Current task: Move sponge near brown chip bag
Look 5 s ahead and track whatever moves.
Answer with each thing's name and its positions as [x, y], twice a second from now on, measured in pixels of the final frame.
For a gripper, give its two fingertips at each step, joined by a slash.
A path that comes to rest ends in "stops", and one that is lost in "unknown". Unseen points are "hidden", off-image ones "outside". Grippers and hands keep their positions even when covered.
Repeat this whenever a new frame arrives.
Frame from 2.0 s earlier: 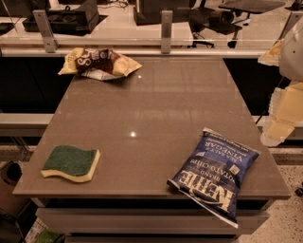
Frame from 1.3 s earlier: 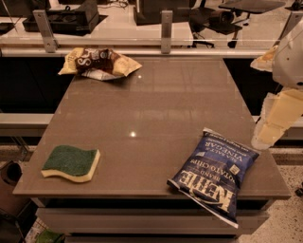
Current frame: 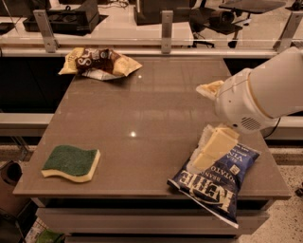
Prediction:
robot gripper: [191, 169]/[197, 89] [165, 173]/[174, 96] [153, 174]/[164, 101] [144, 175]/[159, 103] [136, 173]/[151, 105] [128, 175]/[144, 109] [118, 182]/[136, 117] [109, 188]/[128, 122] [96, 189]/[116, 122] [83, 190]/[103, 122] [73, 194]/[94, 127]

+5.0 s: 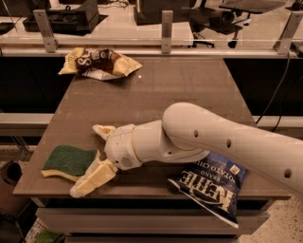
green and yellow sponge: [71, 163] [71, 162] [69, 159] [67, 157] [67, 157] [78, 144] [89, 130] [109, 108] [128, 85] [130, 71] [145, 64]
robot gripper: [73, 194]/[94, 127] [69, 185]/[86, 134] [68, 175]/[80, 141] [67, 171]/[78, 142] [66, 171]/[78, 142] [77, 157]/[89, 130] [87, 144]/[101, 118] [106, 121]/[122, 100] [123, 96]/[142, 80] [125, 81]/[143, 65] [140, 73]/[157, 58]

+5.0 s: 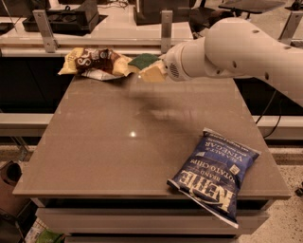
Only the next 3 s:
green and yellow sponge: [145, 64] [147, 63] [158, 61] [162, 60] [158, 66] [152, 69] [151, 70]
robot gripper: [140, 73]/[157, 58] [142, 72]/[159, 58] [152, 67]/[169, 56] [157, 66]/[172, 55] [154, 71]/[168, 61] [148, 74]/[163, 64] [147, 74]/[161, 65]

